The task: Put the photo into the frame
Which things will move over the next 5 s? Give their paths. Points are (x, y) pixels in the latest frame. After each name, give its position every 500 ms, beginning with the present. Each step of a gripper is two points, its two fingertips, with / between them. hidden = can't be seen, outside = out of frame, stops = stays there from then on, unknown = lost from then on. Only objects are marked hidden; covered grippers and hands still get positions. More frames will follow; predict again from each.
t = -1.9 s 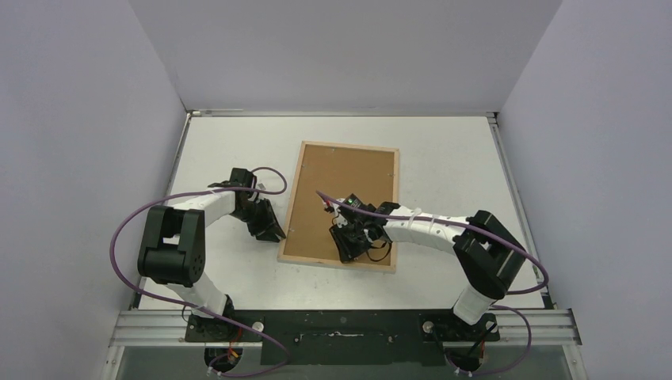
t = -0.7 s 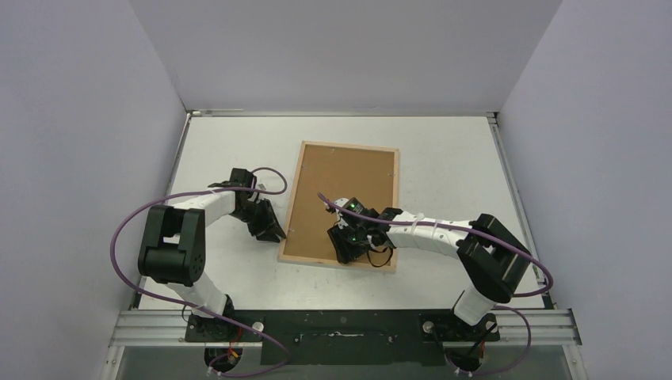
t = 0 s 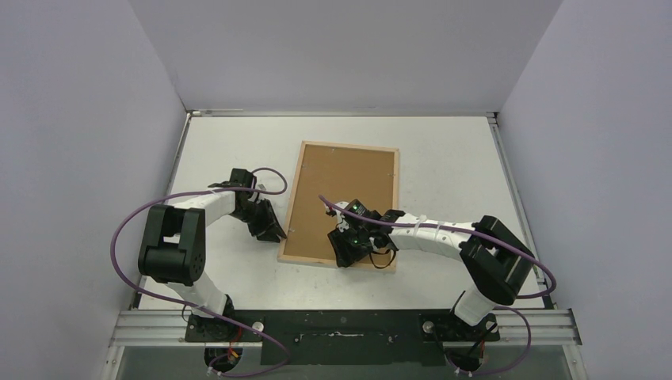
picture frame with photo: (343, 205) (344, 205) (345, 205) (345, 205) (346, 205) (346, 205) (346, 205) (346, 205) (346, 205) (325, 197) (318, 192)
robot's left gripper: (282, 241)/(286, 239) (284, 242)/(287, 239) (284, 242)/(288, 240) (283, 246)/(292, 239) (286, 246)/(291, 243) (287, 247)/(291, 243) (286, 246)/(291, 242) (276, 239)/(286, 233) (271, 236)/(283, 228) (261, 247)/(274, 238) (263, 249)/(275, 239)
robot's right gripper: (339, 265)/(348, 259) (344, 264)/(353, 258) (345, 264)/(354, 258) (342, 265)/(352, 260) (344, 268)/(354, 262) (350, 265)/(361, 258) (358, 230)/(375, 226) (395, 232)/(414, 235) (384, 249)/(401, 253) (343, 253)/(359, 254) (337, 235)/(349, 232)

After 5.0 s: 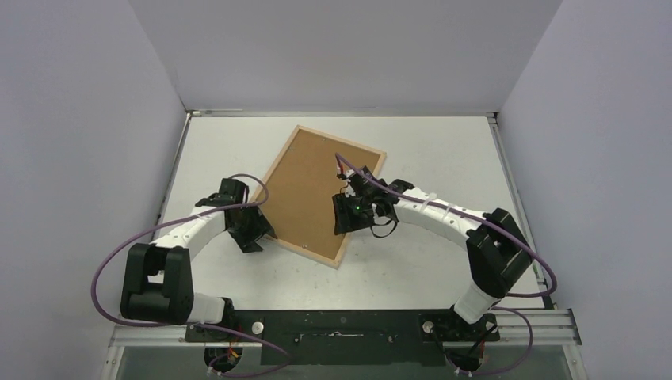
picture frame with photo: (317, 192) (317, 192) (317, 192) (320, 194) (338, 196) stops
robot's left gripper: (264, 248)/(275, 239) (265, 246)/(274, 237) (265, 241)/(271, 236) (264, 238)/(269, 234) (271, 216)/(275, 214) (270, 211)/(277, 208) (273, 215)/(276, 213) (274, 214)/(275, 213) (274, 215)/(275, 214) (270, 209)/(273, 207) (263, 161)/(270, 158)
robot's right gripper: (337, 233)/(347, 231) (310, 229)/(315, 227) (308, 225)/(313, 223) (310, 225)/(315, 223) (310, 228)/(316, 226) (289, 225)/(297, 222) (284, 230)/(291, 228) (283, 236)/(289, 233) (284, 240)/(290, 236) (277, 235)/(285, 231) (321, 181)/(331, 181)

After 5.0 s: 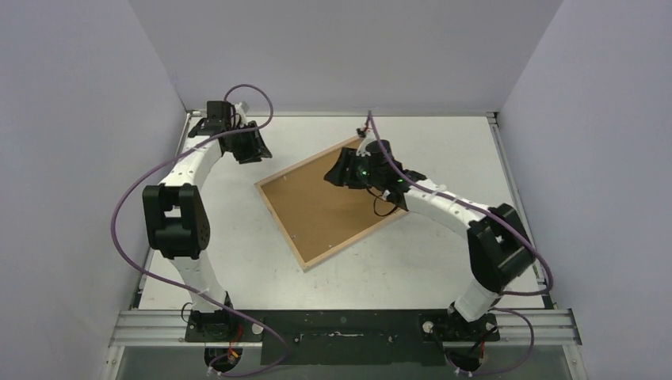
picture frame with photo: (336, 194) (336, 194) (343, 202) (360, 214) (373, 220) (373, 220) (373, 220) (373, 220) (384, 222) (392, 226) (392, 226)
robot's left gripper: (263, 159)/(270, 156) (271, 167)/(279, 164) (277, 181)/(284, 178) (297, 209)/(300, 207) (298, 210)/(303, 206) (274, 214)/(279, 209) (272, 216)/(277, 211) (271, 217)/(277, 213) (271, 217)/(277, 213) (272, 217)/(277, 212) (262, 224)/(279, 211)
robot's right gripper: (326, 178)/(336, 179) (381, 186)/(397, 195) (395, 202)/(410, 212) (379, 190)/(397, 198) (339, 182)/(357, 186) (319, 188)/(335, 190) (319, 192)/(333, 193) (324, 194)/(330, 194) (330, 207)/(336, 206) (338, 207)/(343, 207) (338, 199)/(345, 200)

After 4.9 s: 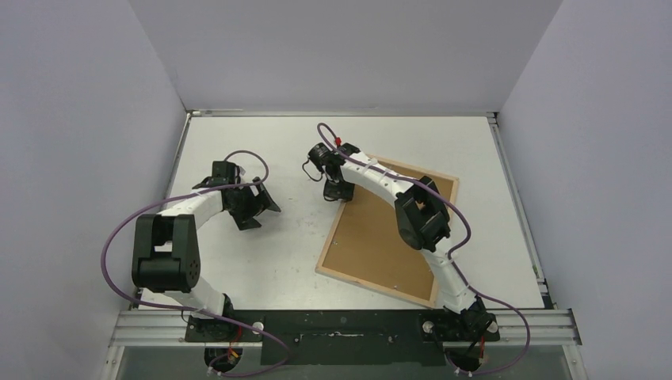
picture frame with photo: (392, 226) (392, 226) (392, 226) (390, 225) (380, 219) (375, 216) (372, 214) (368, 209) (354, 199) (331, 191) (322, 189)
robot's left gripper: (262, 224)/(279, 211) (260, 225)/(279, 210) (268, 219)/(285, 206) (294, 215)/(309, 204) (310, 208)/(321, 199) (319, 210)/(327, 202) (324, 206)/(327, 202) (325, 200)/(327, 198) (304, 178)/(307, 176) (290, 171)/(294, 170) (292, 160)/(297, 161)
robot's right gripper: (338, 199)/(344, 199) (340, 198)/(349, 199) (343, 199)/(345, 200) (339, 198)/(341, 199) (332, 186)/(334, 187) (326, 185)/(329, 186) (323, 181)/(325, 182) (322, 172)/(330, 176) (352, 142)/(364, 150) (356, 145)/(370, 153) (348, 144)/(362, 153)

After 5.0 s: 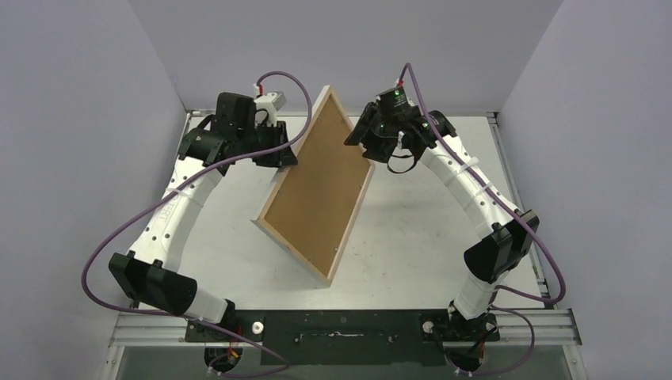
picture frame with photo: (321, 189) (325, 189) (330, 191) (333, 192) (335, 194) (340, 197) (341, 200) (337, 203) (330, 208) (325, 213) (326, 217)
robot's left gripper: (292, 160)/(297, 160) (306, 155)/(311, 157) (322, 156)/(327, 160) (330, 160)/(335, 163) (336, 163)/(341, 167) (343, 161)/(356, 174) (338, 143)/(356, 161) (290, 128)/(313, 135) (276, 164)/(296, 164) (259, 201)/(278, 194) (266, 208)/(283, 201)
robot's right gripper: (348, 144)/(362, 153) (336, 127)/(353, 143) (339, 128)/(356, 146) (348, 138)/(363, 154) (350, 144)/(360, 155) (358, 148)/(364, 155) (371, 156)/(376, 162) (384, 164)/(388, 168) (366, 183)/(370, 186) (363, 193)/(369, 199) (365, 199)/(373, 206)

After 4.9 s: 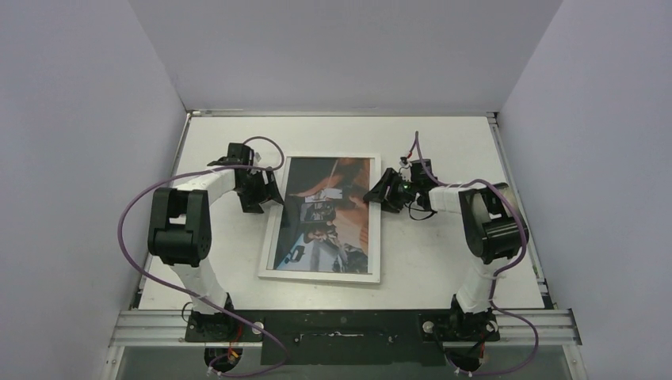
picture frame with photo: (326, 216) (329, 220) (328, 217) (329, 213) (330, 211) (330, 211) (331, 211) (334, 206) stops
robot's left gripper: (265, 211)/(282, 203) (274, 195)/(289, 188) (287, 186)/(299, 180) (308, 161)/(319, 156) (273, 150)/(293, 144) (252, 224)/(276, 213) (263, 236)/(285, 224) (268, 197)/(289, 185) (245, 188)/(271, 177) (206, 187)/(238, 175) (177, 209)/(213, 196)
robot's right gripper: (365, 199)/(373, 205) (379, 209)/(396, 217) (367, 219)/(385, 224) (355, 235)/(374, 237) (383, 184)/(405, 188) (384, 170)/(405, 176) (384, 175)/(404, 181) (392, 188)/(411, 196) (423, 162)/(448, 175) (438, 169)/(469, 184) (477, 178)/(512, 196)

